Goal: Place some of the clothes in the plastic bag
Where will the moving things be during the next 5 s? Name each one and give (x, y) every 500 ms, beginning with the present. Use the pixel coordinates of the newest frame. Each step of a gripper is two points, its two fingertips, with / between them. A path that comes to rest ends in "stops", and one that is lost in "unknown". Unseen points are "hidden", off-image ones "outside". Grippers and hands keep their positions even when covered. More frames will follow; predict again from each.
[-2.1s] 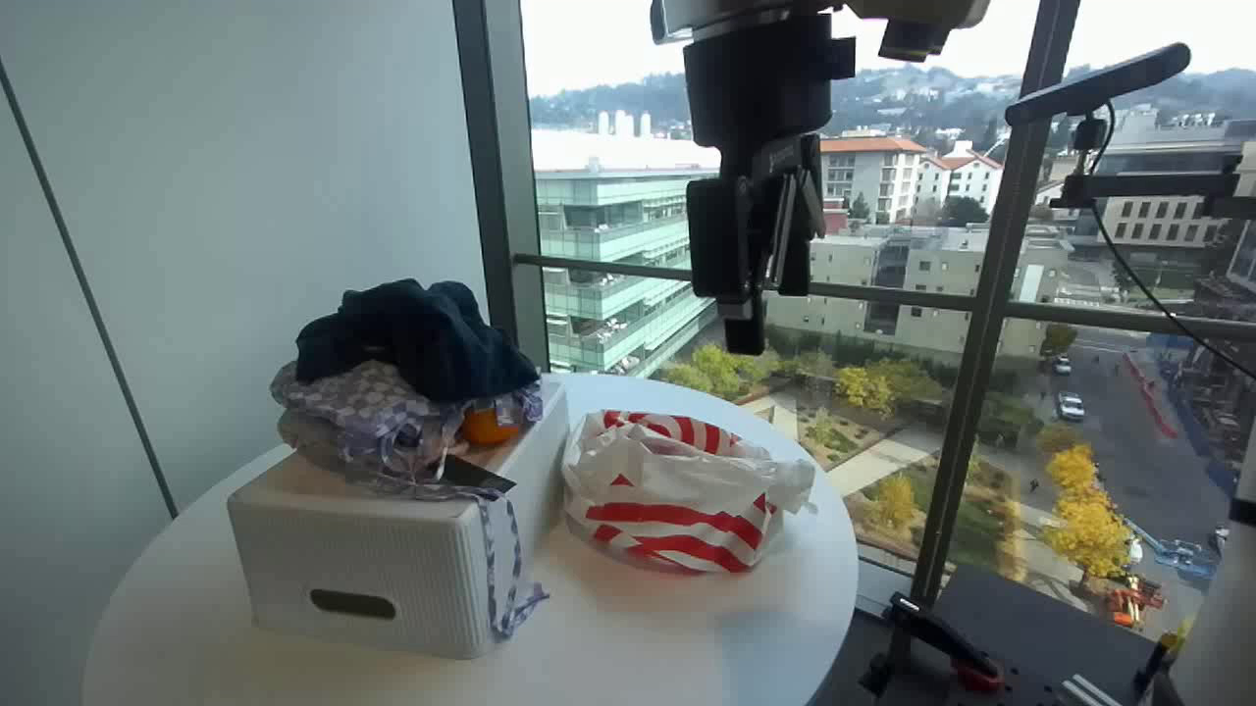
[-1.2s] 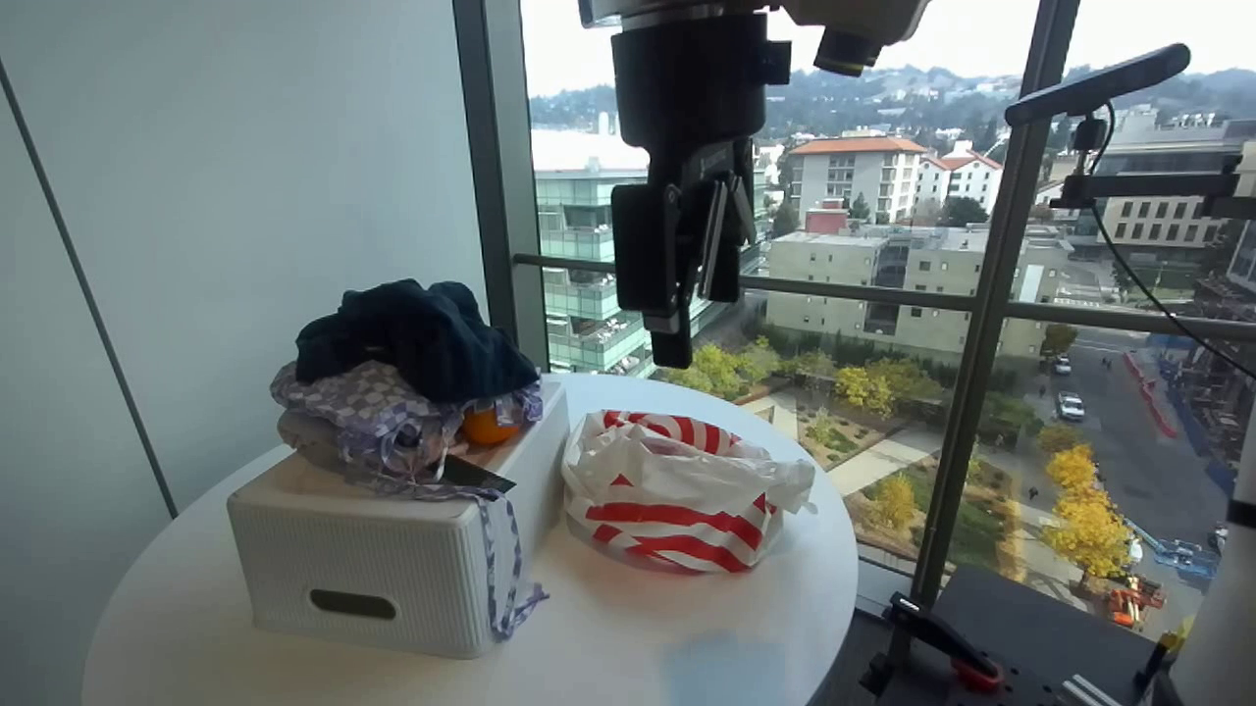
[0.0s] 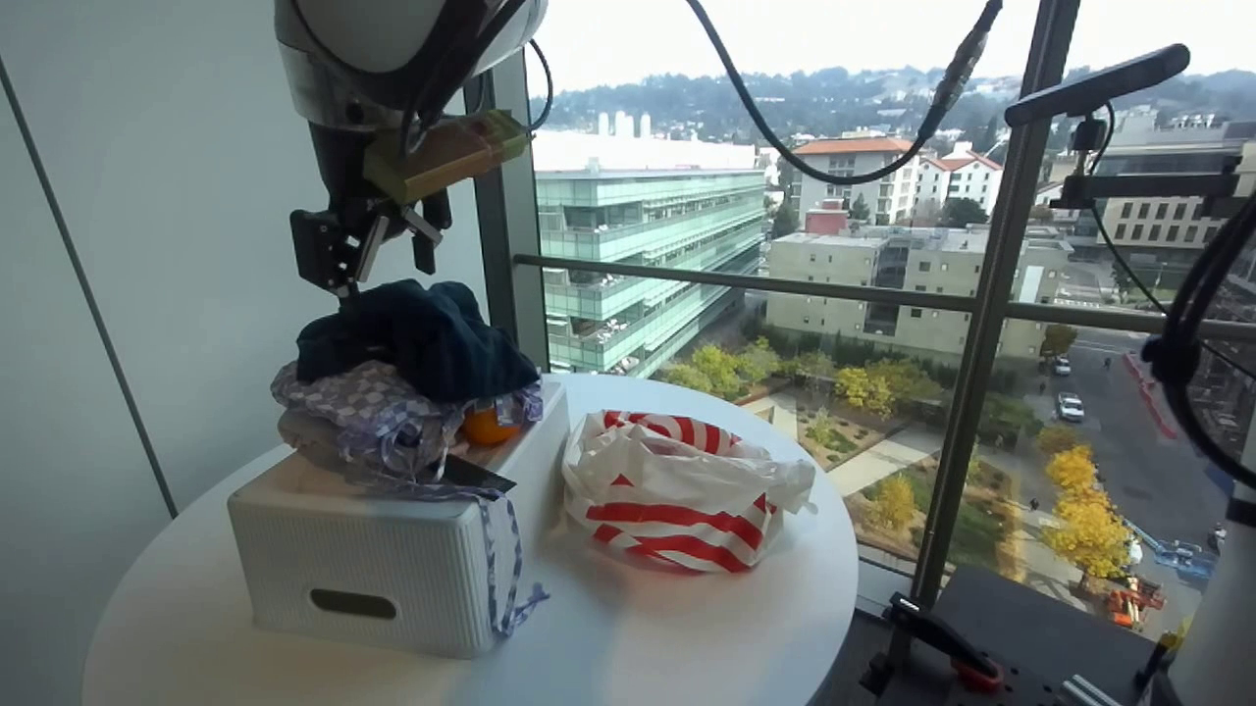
dark blue garment: (414, 341) (414, 341) (414, 343) (412, 342) (409, 340) (401, 278) (521, 228) (662, 207) (699, 325) (729, 359) (736, 365)
gripper: (423, 270)/(357, 309) (434, 289)/(372, 325) (440, 301)/(380, 332) (406, 322)/(381, 334) (399, 321)/(393, 324) (396, 156)/(388, 157) outside (671, 37)/(664, 37) (728, 185)/(722, 185) (761, 227)/(755, 227) (770, 241)/(764, 241)

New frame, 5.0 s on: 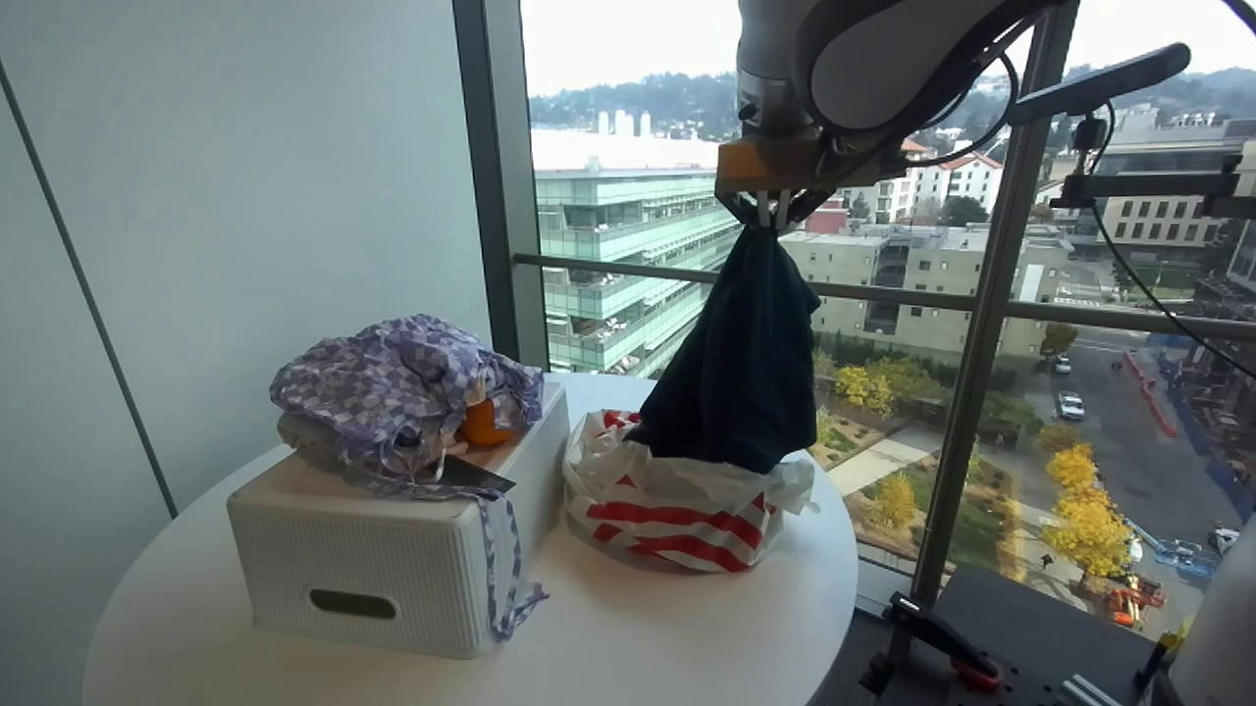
dark blue garment: (736, 365) (728, 408) (717, 450) (714, 473) (709, 470) (705, 466) stops
gripper: (770, 241)/(764, 241) (736, 326)/(730, 327) (706, 395)/(699, 396) (692, 470)/(685, 471) (677, 445)/(669, 448) (676, 470)/(663, 475) (714, 382)/(668, 397) (696, 311)/(629, 331) (555, 304)/(470, 338) (446, 313)/(355, 352) (436, 325)/(357, 357)

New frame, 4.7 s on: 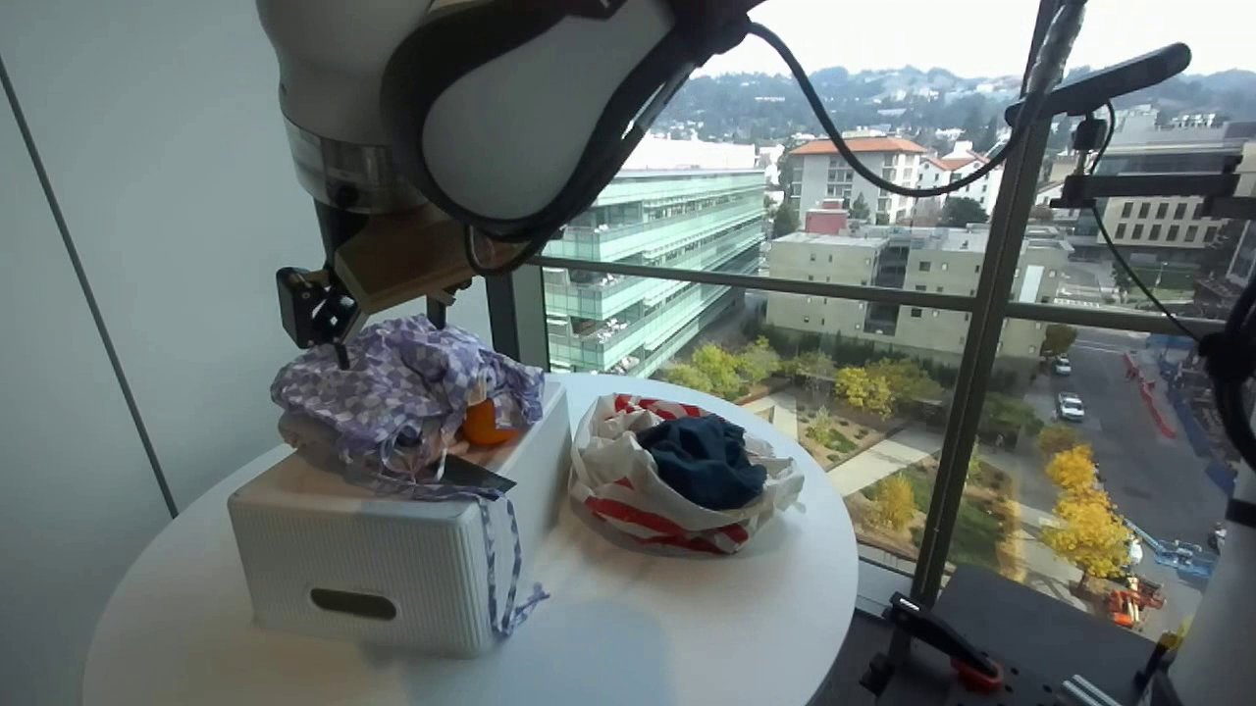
purple checkered garment: (402, 396) (402, 396) (402, 397) (402, 399) (402, 403) (404, 399) (403, 346) (472, 228) (590, 146) (692, 120) (718, 143)
gripper: (430, 322)/(342, 358) (444, 323)/(369, 353) (444, 331)/(372, 361) (474, 341)/(407, 370) (473, 362)/(427, 382) (457, 375)/(448, 378) (426, 255)/(418, 255) (477, 62)/(469, 59) outside outside outside

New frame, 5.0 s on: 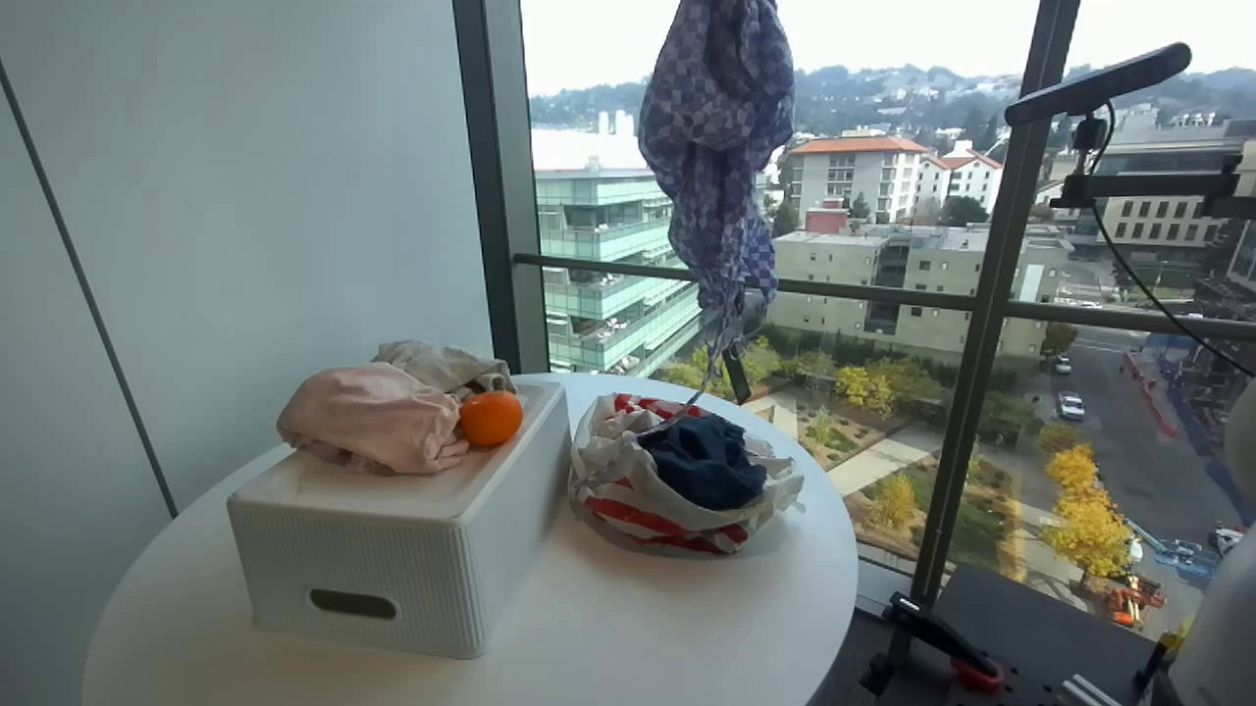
purple checkered garment: (718, 143) (713, 216) (709, 288) (696, 341) (685, 388) (678, 416) (675, 435) (673, 441) (673, 434) stops
gripper: outside (719, 115)/(714, 111) (723, 171)/(717, 168) (710, 253)/(703, 252) (696, 310)/(690, 310) (704, 377)/(698, 377) (691, 440)/(685, 440) (690, 473)/(675, 473) (696, 413)/(647, 415) (680, 345)/(620, 346) (616, 337)/(547, 336)

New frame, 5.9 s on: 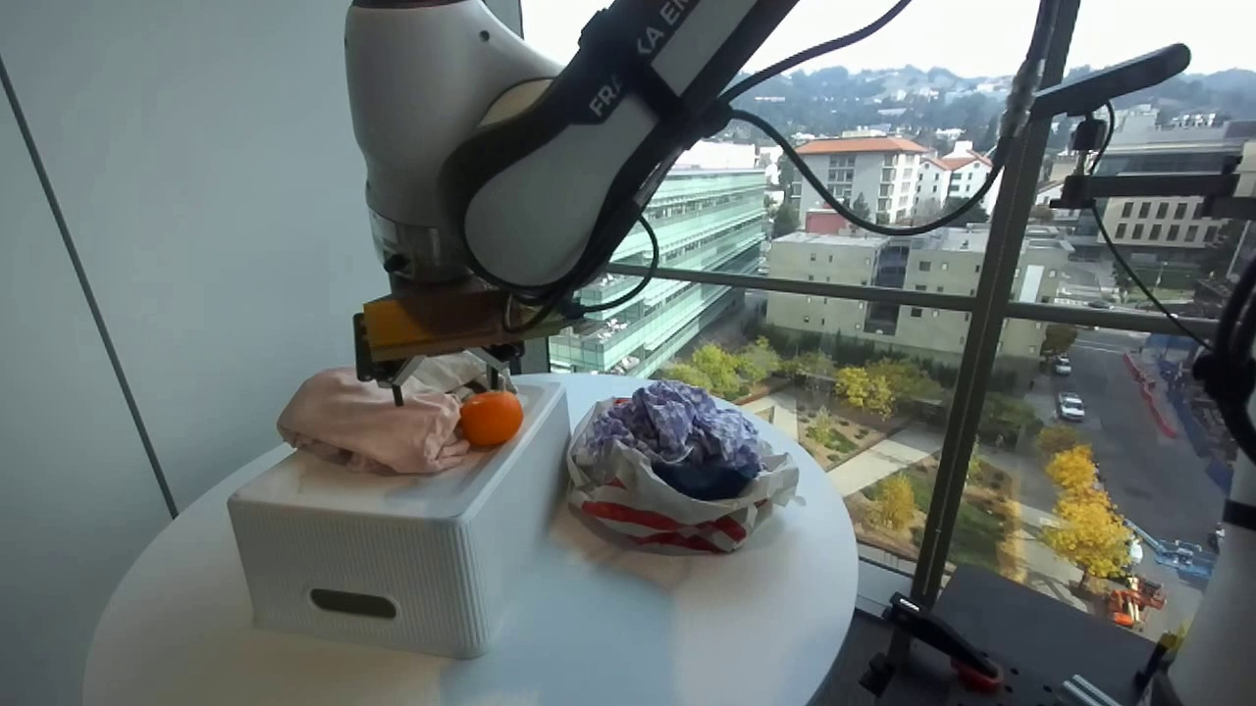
pink garment: (373, 422) (373, 422) (373, 422) (374, 424) (375, 428) (359, 425) (302, 326) (438, 196) (579, 229) (680, 307) (692, 378)
gripper: (488, 382)/(402, 397) (421, 378)/(335, 402) (423, 383)/(350, 409) (441, 401)/(374, 428) (422, 426)/(389, 437) (380, 419)/(363, 422) (320, 281)/(299, 278) (441, 139)/(424, 132) (621, 165)/(607, 159) (688, 275)/(674, 272) (705, 358)/(692, 358)

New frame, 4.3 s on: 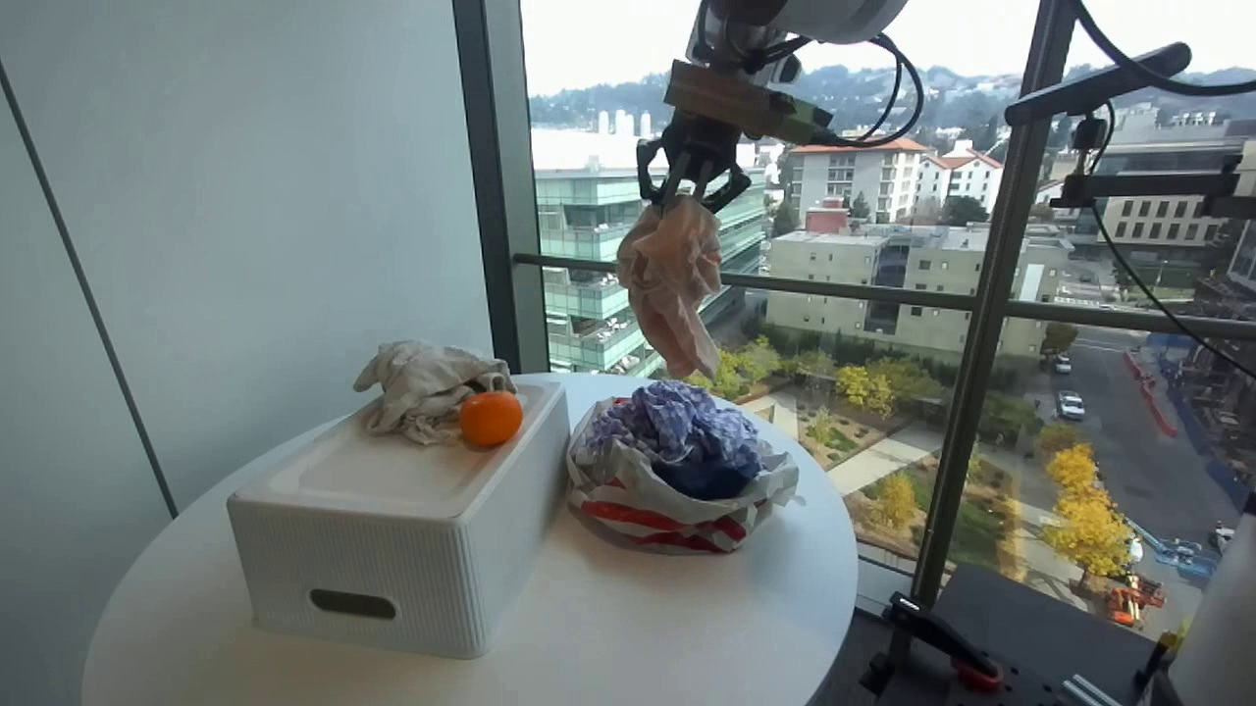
pink garment: (671, 277) (694, 365) (689, 402) (672, 441) (678, 443) (678, 437) stops
gripper: (676, 238)/(662, 235) (701, 333)/(687, 332) (700, 391)/(687, 391) (676, 435)/(664, 435) (698, 449)/(687, 451) (699, 458)/(677, 463) (708, 376)/(657, 390) (695, 317)/(637, 336) (690, 366)/(631, 389) (672, 418)/(614, 440) (659, 435)/(602, 455)

